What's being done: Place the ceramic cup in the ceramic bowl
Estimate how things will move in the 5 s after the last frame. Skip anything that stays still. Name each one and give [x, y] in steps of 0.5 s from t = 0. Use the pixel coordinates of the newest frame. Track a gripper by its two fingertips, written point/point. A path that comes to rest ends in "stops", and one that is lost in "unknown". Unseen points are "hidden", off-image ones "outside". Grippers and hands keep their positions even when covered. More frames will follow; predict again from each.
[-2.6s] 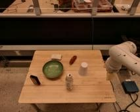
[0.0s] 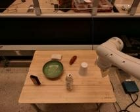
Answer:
robot's right gripper: [103, 76]/[95, 64] [102, 73]/[90, 64] [100, 71]/[87, 64] [105, 71]/[95, 61] [107, 68]/[97, 59] [94, 68]/[86, 58] [88, 69]/[81, 60] [87, 71]/[79, 62] [87, 70]/[80, 62] [88, 71]/[80, 63] [87, 72]/[79, 64]

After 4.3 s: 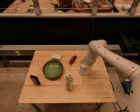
white cup: [84, 69] [84, 69] [84, 69] [79, 68] [80, 65] stops
robot's right gripper: [88, 71]/[80, 63] [88, 72]/[80, 64] [86, 71]/[79, 64] [78, 69]/[74, 65] [71, 67]/[67, 64] [64, 69]/[58, 63] [68, 66]/[60, 57] [76, 55]/[68, 46] [85, 52]/[78, 43] [84, 59]/[78, 51] [85, 66]/[78, 59]

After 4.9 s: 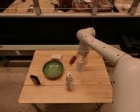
white cup: [80, 65] [80, 65] [80, 65] [80, 65] [80, 65] [80, 65] [80, 65] [78, 66] [75, 66] [70, 66] [63, 62]
green ceramic bowl: [53, 70] [53, 70] [53, 70] [53, 70] [53, 70] [53, 70] [53, 70] [53, 70] [53, 70] [53, 70] [50, 70]
robot's right gripper: [85, 64]/[77, 57] [86, 67]/[79, 59] [83, 64]/[76, 56] [83, 63]/[75, 55] [84, 65]/[77, 57] [84, 66]/[77, 59] [83, 66]/[76, 60] [77, 64]/[75, 62] [74, 64]/[72, 63] [68, 63]/[66, 61] [59, 62]/[57, 61]

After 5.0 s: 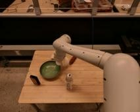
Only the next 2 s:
white cup: [63, 62] [58, 60] [54, 61] [53, 61] [49, 68]
robot's right gripper: [59, 62]/[57, 61] [55, 63]/[51, 60] [55, 65]/[46, 60] [54, 65]/[43, 58] [55, 66]/[43, 60]

